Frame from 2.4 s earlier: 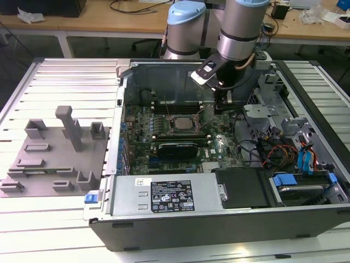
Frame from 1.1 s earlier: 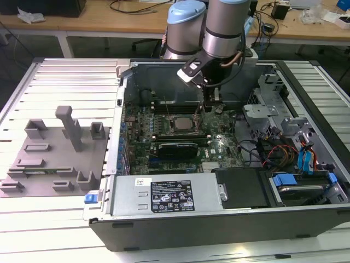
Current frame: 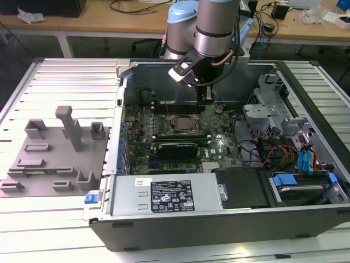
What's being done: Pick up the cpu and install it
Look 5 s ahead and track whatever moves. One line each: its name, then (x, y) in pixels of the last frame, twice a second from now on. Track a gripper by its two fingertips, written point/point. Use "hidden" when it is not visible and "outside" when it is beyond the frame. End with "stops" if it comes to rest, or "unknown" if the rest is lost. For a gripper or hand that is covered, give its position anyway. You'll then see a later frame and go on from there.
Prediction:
gripper: (200, 111)/(200, 111) (197, 111)/(197, 111) (189, 117)/(189, 117) (187, 120)/(187, 119) stops

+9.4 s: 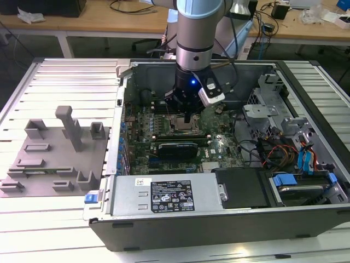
gripper: (186, 122)/(186, 122) (186, 122)/(186, 122) (185, 122)/(185, 122) (185, 122)/(184, 122) (182, 122)/(182, 122) (178, 122)/(178, 122) (176, 123)/(176, 123) (175, 124)/(175, 124) stops

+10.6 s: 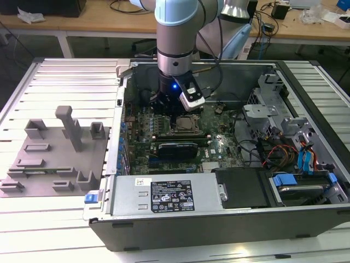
gripper: (173, 124)/(173, 124) (173, 124)/(173, 124) (173, 124)/(173, 124) (173, 125)/(173, 125) (173, 126)/(173, 126) (173, 126)/(173, 126) (173, 127)/(173, 127) (173, 125)/(173, 125) (173, 123)/(173, 123) (175, 122)/(175, 122) (181, 122)/(181, 122)

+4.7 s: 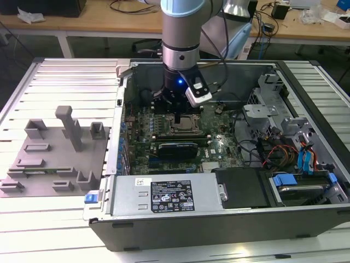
gripper: (177, 122)/(177, 122) (183, 122)/(183, 122) (185, 121)/(185, 121) (186, 118)/(185, 118) (186, 118)/(185, 118) (186, 118)/(185, 118) (186, 117)/(185, 117) (186, 114)/(186, 114) (186, 111)/(186, 111) stops

